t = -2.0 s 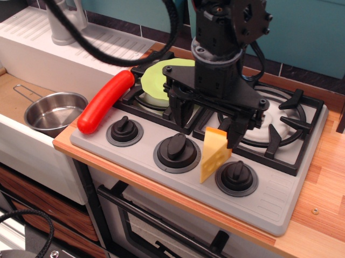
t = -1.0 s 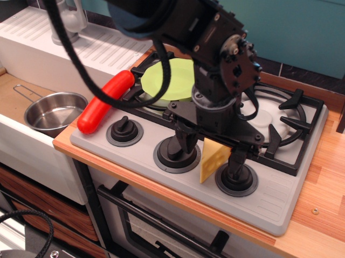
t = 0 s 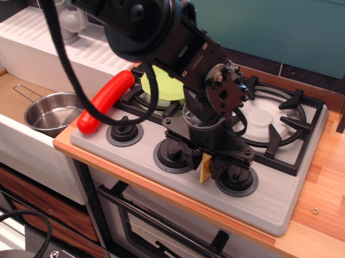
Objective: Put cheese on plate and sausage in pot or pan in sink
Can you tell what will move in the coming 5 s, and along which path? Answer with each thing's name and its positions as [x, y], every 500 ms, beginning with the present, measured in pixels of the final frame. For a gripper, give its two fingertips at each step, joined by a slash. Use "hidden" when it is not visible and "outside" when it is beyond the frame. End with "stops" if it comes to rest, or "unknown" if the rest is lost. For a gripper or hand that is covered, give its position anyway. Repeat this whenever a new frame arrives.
yellow cheese wedge: [215, 153] [213, 134] [215, 97] [209, 64] [199, 45] [192, 76] [191, 78] stops
black robot gripper: [195, 169]/[215, 179] [190, 148]/[211, 157] [188, 109]/[211, 119] [184, 76]/[203, 85] [177, 55]/[193, 62] [170, 89]/[184, 95] [159, 106]/[181, 115] [156, 94]/[194, 109] [153, 64]/[194, 81] [153, 69]/[190, 89] [99, 66]/[134, 86]

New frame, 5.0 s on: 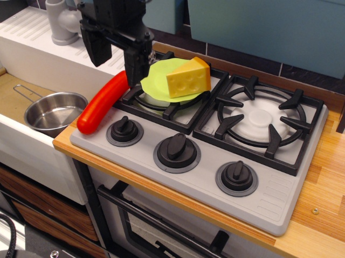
red sausage: [105, 101] [105, 101] [105, 101] [105, 101] [105, 101] [101, 99] [89, 66] [83, 62] [76, 70] [69, 82] [71, 99]
black robot gripper: [99, 66]/[134, 86] [86, 73]/[119, 92] [73, 80]/[103, 98] [76, 106]/[107, 122] [82, 111]/[108, 126] [79, 113]/[99, 125] [67, 81]/[86, 92] [62, 76]/[79, 87] [57, 83]/[73, 94] [51, 94]/[67, 104] [56, 106]/[71, 116]

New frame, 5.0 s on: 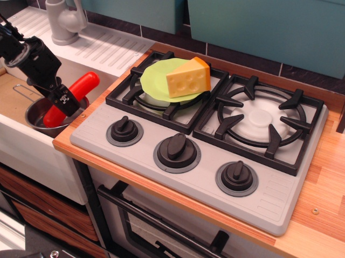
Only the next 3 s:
red sausage: [71, 99] [66, 98] [64, 101] [59, 100] stops
black robot gripper: [56, 106]/[71, 116] [39, 91]/[59, 104] [26, 62]/[51, 76] [22, 37]/[50, 51] [24, 15]/[55, 31] [20, 11]/[51, 27] [20, 11]/[51, 27]

